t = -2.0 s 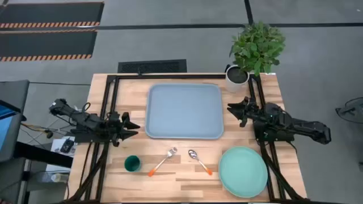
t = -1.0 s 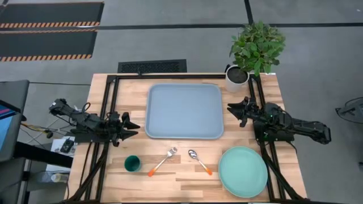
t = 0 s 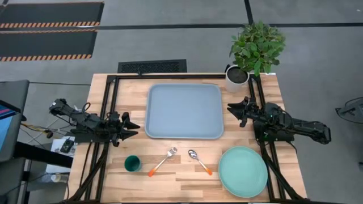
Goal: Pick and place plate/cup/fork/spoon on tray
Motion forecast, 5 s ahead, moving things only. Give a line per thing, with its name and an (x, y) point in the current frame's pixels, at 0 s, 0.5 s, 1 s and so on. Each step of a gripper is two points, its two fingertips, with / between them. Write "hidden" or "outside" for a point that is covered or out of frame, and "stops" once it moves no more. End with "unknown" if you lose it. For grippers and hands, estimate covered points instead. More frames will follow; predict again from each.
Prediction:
robot's left gripper: (140, 128)/(138, 133) (140, 126)/(138, 131) (130, 101)/(129, 100) (130, 101)/(129, 99) (135, 107)/(135, 107) (132, 104)/(132, 102) (122, 94)/(119, 95) (136, 115)/(135, 117) (137, 151)/(137, 156) (128, 153)/(129, 159) (131, 152)/(132, 158)

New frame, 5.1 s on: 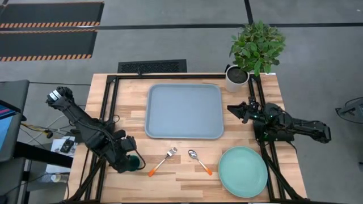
green cup: (133, 164) (133, 164) (132, 164) (138, 152) (144, 136) (151, 121) (152, 110) (154, 98) (155, 89) stops
robot's left gripper: (131, 151)/(132, 158) (132, 155)/(133, 161) (131, 157)/(132, 159) (135, 156)/(135, 156) (139, 141)/(139, 141) (145, 117)/(145, 117) (143, 93)/(143, 93) (151, 85)/(151, 85) stops

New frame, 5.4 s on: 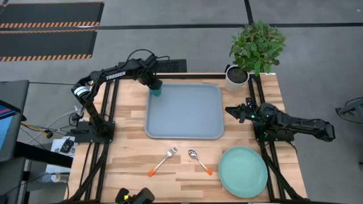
robot's left gripper: (150, 83)/(151, 83) (150, 81)/(155, 83) (151, 82)/(156, 84) (150, 73)/(156, 77) (154, 67)/(160, 71) (172, 91)/(176, 98) (173, 104)/(178, 111) (168, 109)/(173, 116) (159, 123)/(164, 132) (158, 142)/(164, 149) (157, 151)/(163, 157)
robot's right gripper: (225, 109)/(226, 108) (225, 109)/(226, 108) (225, 109)/(226, 108) (225, 109)/(226, 108) (225, 109)/(226, 108) (224, 113)/(225, 112) (229, 130)/(230, 128) (238, 143)/(240, 140) (236, 145)/(238, 142) (233, 145)/(234, 142) (230, 146)/(232, 142)

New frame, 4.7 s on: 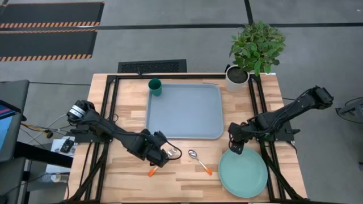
fork with orange handle: (163, 162) (163, 162) (163, 161) (162, 161) (162, 160) (171, 152) (177, 141) (181, 130) (188, 118) (199, 113) (203, 114)
robot's left gripper: (158, 144)/(163, 151) (158, 155)/(162, 162) (157, 159)/(162, 166) (158, 163)/(158, 163) (160, 163)/(160, 163) (171, 154)/(171, 154) (180, 147)/(180, 148) (182, 131)/(182, 131) (189, 118)/(190, 118) (201, 114)/(201, 114) (203, 114)/(204, 113)
robot's right gripper: (231, 145)/(233, 142) (230, 146)/(231, 143) (229, 146)/(231, 143) (229, 146)/(231, 143) (223, 150)/(224, 147) (213, 144)/(212, 141) (214, 136)/(211, 133) (216, 138)/(215, 135) (215, 131)/(215, 128) stops

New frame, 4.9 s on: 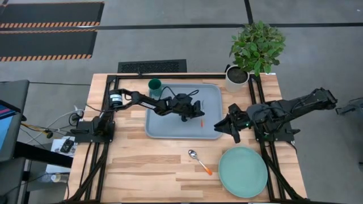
robot's left gripper: (204, 114)/(204, 114) (204, 113)/(206, 111) (208, 113)/(210, 110) (189, 105)/(192, 105) (163, 101)/(166, 102) (154, 102)/(158, 104) (153, 102)/(157, 104) stops
robot's right gripper: (214, 129)/(215, 126) (215, 129)/(216, 126) (221, 120)/(223, 117) (216, 113)/(217, 108) (215, 109)/(215, 105) (210, 104)/(210, 100) (213, 104)/(212, 101) (213, 100)/(212, 97) (214, 102)/(213, 96) (215, 101)/(214, 97) (214, 100)/(214, 99)

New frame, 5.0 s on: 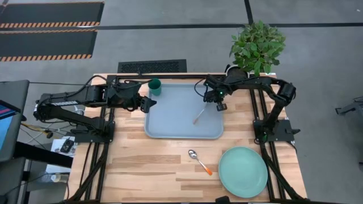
fork with orange handle: (203, 111) (203, 111) (203, 111) (202, 110) (203, 109) (209, 114) (206, 116) (203, 118) stops
robot's right gripper: (214, 100)/(214, 99) (214, 101)/(213, 98) (214, 103)/(213, 99) (214, 99)/(214, 99) (214, 93)/(214, 93) (215, 100)/(215, 100) (210, 100)/(210, 100) (206, 101)/(204, 99) (201, 107)/(200, 100) (203, 99)/(206, 94) (204, 105)/(207, 99)

